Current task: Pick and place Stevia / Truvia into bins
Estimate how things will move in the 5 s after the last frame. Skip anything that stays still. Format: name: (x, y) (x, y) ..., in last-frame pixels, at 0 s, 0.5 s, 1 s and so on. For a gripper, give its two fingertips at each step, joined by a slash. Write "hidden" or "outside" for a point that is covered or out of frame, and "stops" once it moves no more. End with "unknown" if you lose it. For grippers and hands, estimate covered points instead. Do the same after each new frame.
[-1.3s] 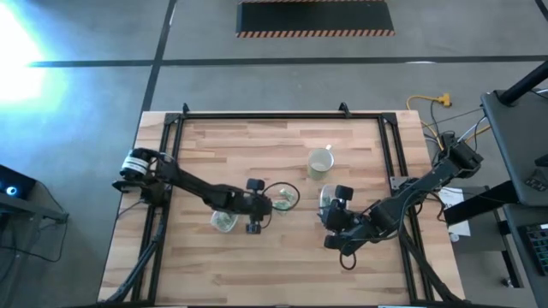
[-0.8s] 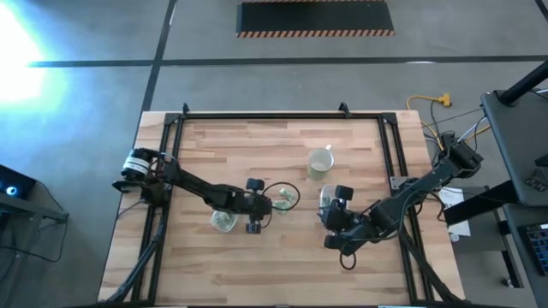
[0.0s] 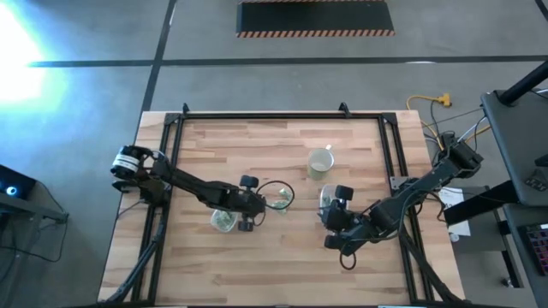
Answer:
green and white sweetener packet: (269, 205) (269, 205) (269, 205) (269, 205) (266, 203) (263, 201) (257, 202) (236, 212) (226, 214) hidden hidden
robot's left gripper: (261, 203)/(261, 206) (264, 205)/(263, 210) (267, 204)/(266, 212) (266, 203)/(265, 210) (266, 205)/(265, 208) (266, 205)/(266, 205) (263, 205)/(263, 205) (235, 220)/(235, 220) (230, 227)/(230, 227) (228, 221)/(228, 221) (222, 216)/(222, 216)

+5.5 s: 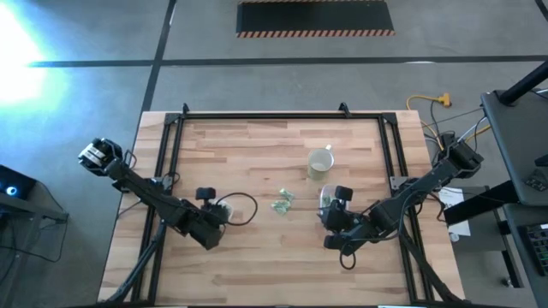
robot's left gripper: (223, 214)/(223, 217) (223, 206)/(224, 214) (226, 195)/(228, 203) stops
robot's right gripper: (318, 213)/(319, 209) (317, 214)/(318, 210) (302, 226)/(302, 220) (287, 221)/(287, 212) (277, 216)/(278, 205) (278, 212)/(280, 201) (277, 210)/(280, 199) (276, 210)/(278, 200) (274, 212)/(276, 202) (279, 212)/(280, 204) (279, 210)/(279, 208)

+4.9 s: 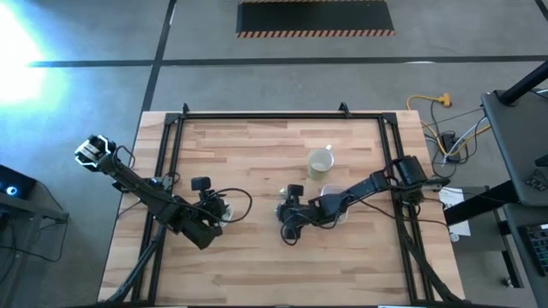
green and white sweetener packet: (280, 207) (283, 208) hidden hidden hidden hidden (335, 206) hidden hidden (335, 206) (335, 206)
robot's left gripper: (226, 195)/(228, 204) (225, 195)/(227, 203) (225, 195)/(227, 203) (226, 195)/(228, 203) (226, 195)/(228, 203) (226, 196)/(228, 204) (232, 197)/(234, 205) (259, 198)/(260, 206) (252, 193)/(253, 201) (241, 192)/(242, 200) (241, 192)/(242, 200)
robot's right gripper: (279, 210)/(280, 207) (277, 209)/(277, 209) (303, 209)/(303, 209) (329, 204)/(329, 204) (332, 205)/(333, 202) (329, 208)/(332, 200) (304, 218)/(304, 210) (303, 222)/(303, 216) (283, 221)/(283, 215) (277, 211)/(277, 204) (278, 212)/(278, 202)

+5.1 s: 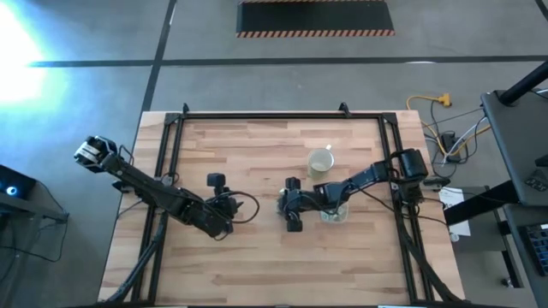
robot's left gripper: (241, 192)/(242, 200) (241, 192)/(242, 200) (241, 192)/(242, 200) (241, 192)/(242, 200) (241, 192)/(242, 200) (241, 192)/(242, 200) (241, 192)/(242, 200) (262, 194)/(263, 202) (276, 186)/(276, 194) (286, 187)/(285, 194) (285, 187)/(285, 194)
robot's right gripper: (278, 212)/(278, 202) (281, 208)/(280, 207) (280, 214)/(280, 214) (313, 205)/(313, 205) (329, 200)/(329, 200) (330, 201)/(332, 198) (325, 204)/(328, 197) (322, 205)/(324, 199) stops

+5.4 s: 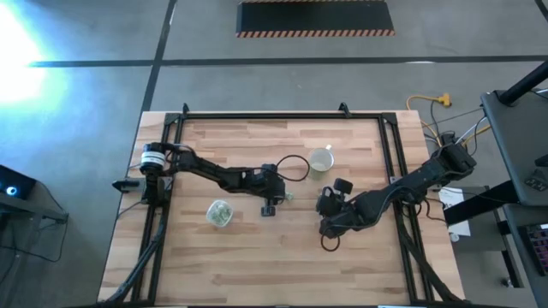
green and white sweetener packet: (286, 194) (285, 194) (282, 196) (262, 202) (238, 208) (224, 213) (222, 214) stops
robot's left gripper: (283, 189)/(283, 197) (283, 190)/(282, 197) (282, 194)/(282, 194) (273, 199)/(273, 199) (241, 211)/(241, 211) (221, 211)/(221, 211) (220, 211)/(220, 211) (220, 210)/(220, 214) (220, 210)/(220, 213) (223, 209)/(223, 212) (239, 186)/(239, 190)
robot's right gripper: (322, 206)/(323, 202) (322, 206)/(323, 202) (322, 206)/(323, 202) (323, 205)/(324, 202) (324, 206)/(325, 202) (323, 206)/(324, 202) (323, 206)/(324, 202) (323, 206)/(324, 202) (322, 206)/(323, 203) (322, 206)/(323, 203) (309, 198)/(310, 195)

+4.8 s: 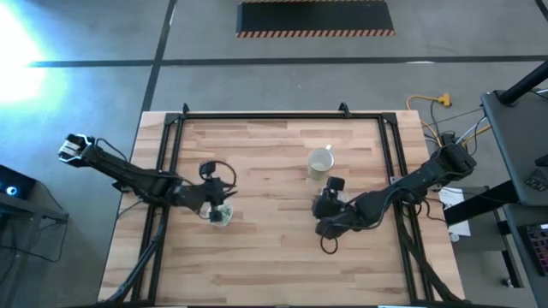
robot's left gripper: (234, 187)/(235, 191) (228, 171)/(230, 175) (211, 179)/(211, 183) (205, 178)/(205, 182) (204, 176)/(204, 180) (210, 179)/(210, 184) (214, 173)/(214, 177) stops
robot's right gripper: (314, 201)/(315, 198) (316, 183)/(318, 180) (329, 198)/(329, 194) (338, 182)/(338, 179) (343, 176)/(343, 173) (345, 174)/(346, 170) (343, 170)/(344, 167) (342, 167)/(343, 164) (346, 180)/(346, 176) stops

